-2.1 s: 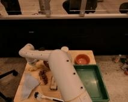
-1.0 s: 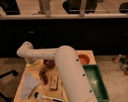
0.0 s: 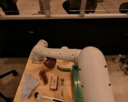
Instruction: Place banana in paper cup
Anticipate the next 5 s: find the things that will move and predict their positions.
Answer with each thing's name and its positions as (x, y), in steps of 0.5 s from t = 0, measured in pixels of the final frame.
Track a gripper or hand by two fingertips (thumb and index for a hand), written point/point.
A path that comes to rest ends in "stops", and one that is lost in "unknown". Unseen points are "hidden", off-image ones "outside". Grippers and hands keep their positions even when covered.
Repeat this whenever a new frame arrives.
yellow banana: (39, 62) (40, 61) (41, 60) (46, 58) (48, 57) (50, 55) (51, 55) (52, 54) (54, 52) (57, 51) (59, 51)
human hand: outside outside outside (27, 2)/(31, 6) (26, 5)/(28, 8) (25, 6)/(27, 8) (26, 4)/(28, 6) (23, 7)/(25, 9) (22, 7)/(24, 9) (22, 7)/(23, 10) (19, 8)/(21, 10)
robot's right gripper: (39, 62)/(39, 61) (40, 62)/(40, 61) (40, 62)/(40, 61) (45, 59)/(44, 58) (47, 56)/(47, 56) (49, 55)/(49, 54) (50, 55)/(50, 54) (50, 54)/(50, 53) (53, 51)/(53, 50) (56, 51)/(57, 50) (58, 51)/(58, 50)

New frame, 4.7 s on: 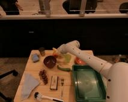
yellow banana: (57, 52) (60, 51) (62, 51) (63, 51) (63, 48) (62, 45) (62, 44) (62, 45) (63, 45) (64, 45) (64, 46)
human hand: (22, 7)/(23, 10) (18, 8)/(19, 11) (18, 8)/(18, 10) (23, 4)/(22, 6) (20, 3)/(19, 6) (14, 5)/(14, 8) (18, 4)/(17, 7) (16, 3)/(14, 5) (13, 2)/(13, 5) outside outside
robot's right gripper: (57, 51)/(57, 50) (58, 50)/(59, 49) (63, 50)/(64, 49) (63, 50)/(64, 49) (62, 47)/(62, 46) (63, 44)/(63, 43) (62, 44)/(62, 43) (61, 43)/(62, 43) (62, 44)/(62, 43) (63, 43)/(64, 43) (63, 44)/(64, 44)

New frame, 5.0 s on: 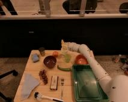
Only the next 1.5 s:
robot's right gripper: (63, 44)/(64, 44) (63, 45)/(64, 44) (62, 45)/(65, 44) (61, 47)/(67, 42)

